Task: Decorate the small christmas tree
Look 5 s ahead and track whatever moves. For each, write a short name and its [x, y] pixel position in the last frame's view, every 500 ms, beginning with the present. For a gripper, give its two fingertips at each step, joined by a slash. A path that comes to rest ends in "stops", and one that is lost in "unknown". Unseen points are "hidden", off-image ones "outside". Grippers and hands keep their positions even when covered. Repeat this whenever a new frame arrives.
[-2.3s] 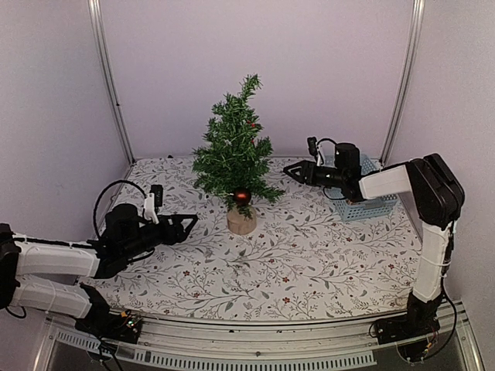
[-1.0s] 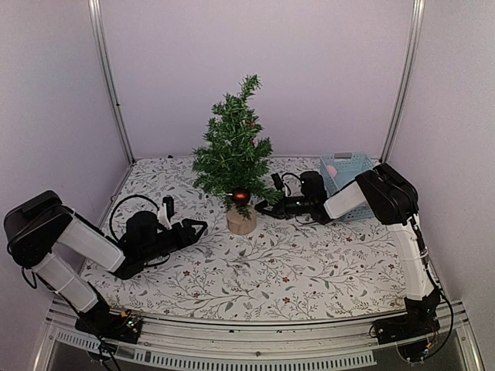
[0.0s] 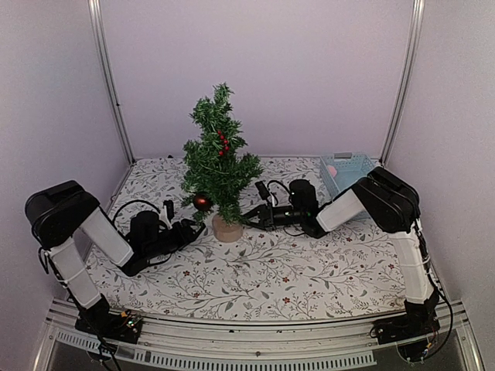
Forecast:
small green christmas tree: [220, 165] [224, 164] [233, 163] [236, 164] [236, 168] stops
pink pom-pom ornament: [331, 172] [331, 172] [331, 172] [331, 172] [331, 172] [331, 172] [331, 172] [331, 172] [331, 172] [332, 169] [337, 154]
robot's left gripper: [196, 231]/[204, 225] [208, 227]/[214, 222] [215, 220]/[221, 216] [222, 215]/[227, 212] [215, 213]/[220, 209] [200, 215]/[206, 210] [180, 196]/[188, 191] [177, 196]/[187, 191] [174, 192]/[184, 187] [171, 189]/[180, 184] [167, 186]/[178, 181]
robot's right gripper: [241, 220]/[242, 221] [242, 219]/[244, 220] [259, 197]/[261, 198] [253, 203]/[256, 205] [253, 216]/[255, 218] [259, 214]/[261, 215] [310, 152]/[314, 154] [333, 154]/[339, 156] [329, 164]/[337, 167] [331, 174]/[333, 175] [338, 165]/[338, 165]

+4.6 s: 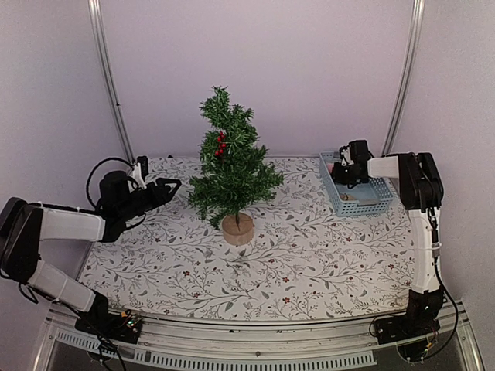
pink pom-pom ornament: [332, 169] [339, 149] [333, 150] [311, 195] [288, 240] [284, 243] [285, 243] [284, 244] [283, 244] [285, 243] [284, 247]
robot's left gripper: [170, 188]/[180, 182] [164, 186]/[176, 180] [157, 181]/[170, 178] [160, 184]/[175, 182] [157, 186]/[177, 184] [154, 185]/[174, 182] [162, 185]/[180, 186] stops
robot's right gripper: [333, 176]/[333, 176] [341, 155]/[341, 155] [337, 157]/[337, 157] [296, 217]/[296, 217] [288, 247]/[289, 247] [286, 251]/[300, 249] [281, 245]/[292, 233] [279, 251]/[287, 240] [280, 251]/[288, 239] [284, 239]/[291, 229] [283, 247]/[287, 238]

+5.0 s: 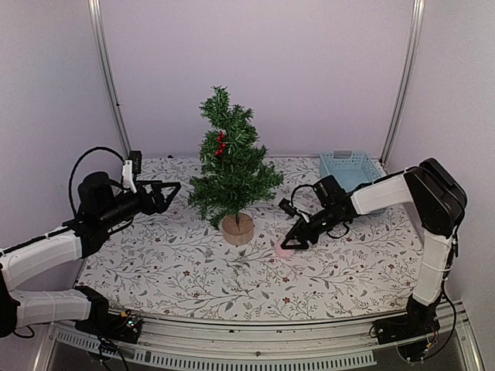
pink pom-pom ornament: [284, 247] [285, 247] [288, 221] [282, 190] [269, 181] [264, 181] [262, 182] [260, 179] [259, 175] [257, 170] [253, 165]
robot's left gripper: [163, 183]/[180, 186] [162, 182]/[179, 185] [152, 171]/[169, 177] [196, 199]/[204, 220] [232, 216]/[237, 239] [239, 214]/[244, 235] [242, 218]/[243, 220] [243, 214]/[246, 226] [242, 217]/[242, 217] [208, 186]/[208, 186] [210, 173]/[210, 173]
robot's right gripper: [283, 247]/[287, 238] [283, 252]/[286, 248] [285, 226]/[287, 221] [280, 196]/[279, 190] [264, 186]/[261, 178] [261, 189]/[258, 181] [259, 190]/[256, 182] [258, 190]/[256, 182] [257, 187]/[256, 180] [251, 177]/[253, 171] [247, 168]/[252, 164]

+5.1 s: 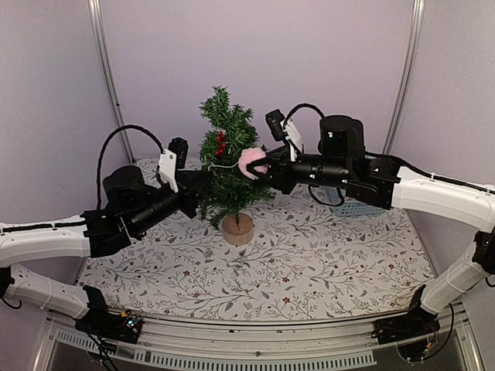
pink pom-pom ornament: [253, 164] [249, 178] [250, 180] [250, 180] [250, 181] stops
robot's left gripper: [211, 173]/[211, 173] [212, 188]/[212, 188] [225, 198]/[225, 198] [243, 191]/[243, 191] [237, 177]/[237, 177] [234, 173]/[234, 173] [237, 173]/[237, 173] [229, 170]/[229, 170] [228, 168]/[228, 168] [220, 168]/[220, 168] [212, 170]/[212, 170]
robot's right gripper: [247, 168]/[252, 164] [244, 183]/[249, 179] [245, 185]/[250, 180] [244, 185]/[249, 180] [245, 186]/[249, 181] [245, 186]/[249, 181] [245, 186]/[249, 181] [245, 186]/[249, 181] [245, 186]/[249, 181] [247, 188]/[252, 183] [248, 189]/[253, 184]

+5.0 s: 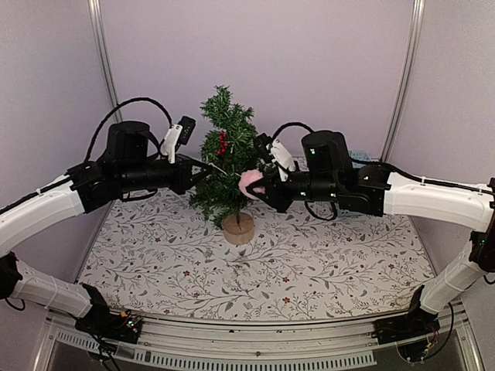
robot's left gripper: [211, 170]/[211, 170] [204, 188]/[204, 188] [229, 201]/[229, 201] [245, 191]/[245, 191] [244, 179]/[244, 179] [246, 172]/[246, 172] [241, 167]/[241, 167] [237, 170]/[237, 170] [236, 175]/[236, 175] [227, 170]/[227, 170] [221, 170]/[221, 170]

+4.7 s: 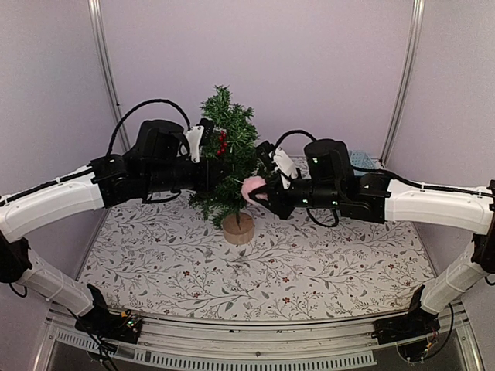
pink pom-pom ornament: [254, 190] [253, 192] [245, 197] [236, 198] [238, 198] [239, 198] [238, 198] [238, 198] [237, 198] [225, 199] [212, 199]
robot's left gripper: [226, 171]/[226, 171] [220, 169]/[220, 169] [220, 174]/[221, 174] [212, 170]/[222, 172] [176, 171]/[188, 170] [163, 210]/[172, 205] [173, 225]/[179, 220] [197, 235]/[202, 232] [212, 233]/[216, 230] [219, 229]/[223, 227] [223, 225]/[226, 223]
robot's right gripper: [251, 194]/[255, 190] [250, 198]/[254, 193] [246, 206]/[259, 189] [258, 204]/[273, 185] [295, 188]/[307, 183] [284, 216]/[292, 216] [268, 218]/[274, 219] [258, 213]/[263, 215] [251, 215]/[255, 217] [249, 219]/[253, 220] [254, 227]/[257, 228]

